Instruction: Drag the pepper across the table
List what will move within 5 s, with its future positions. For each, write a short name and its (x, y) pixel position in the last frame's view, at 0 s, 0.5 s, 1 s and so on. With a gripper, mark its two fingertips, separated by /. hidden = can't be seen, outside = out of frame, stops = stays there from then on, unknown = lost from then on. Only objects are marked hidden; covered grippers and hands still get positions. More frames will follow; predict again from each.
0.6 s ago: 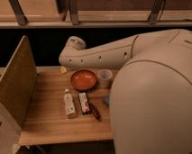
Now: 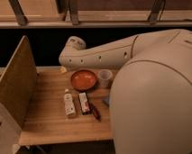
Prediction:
robot's right gripper: (64, 73)/(84, 66) (64, 73)/(84, 66) (64, 73)/(84, 66) (64, 73)/(84, 66) (73, 84)/(93, 81) (70, 94)/(90, 91) (73, 99)/(93, 95) (80, 103)/(100, 100) (88, 107)/(108, 106) (87, 108)/(107, 108) (88, 114)/(108, 114)

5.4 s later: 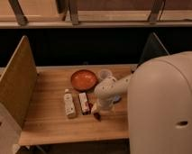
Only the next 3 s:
dark red pepper: (95, 112) (95, 112) (97, 114) (100, 114) (109, 113) (115, 113) (122, 117)
black and white box: (85, 103) (84, 102) (87, 102) stops
blue sponge: (112, 99) (112, 99) (112, 99) (112, 99) (114, 98) (115, 97) (115, 96)
robot's right gripper: (93, 113)/(113, 113) (90, 113)/(109, 110) (92, 113)/(105, 112) (99, 113)/(102, 112) (109, 110)/(110, 110) (115, 111)/(116, 111) (123, 114)/(124, 115)

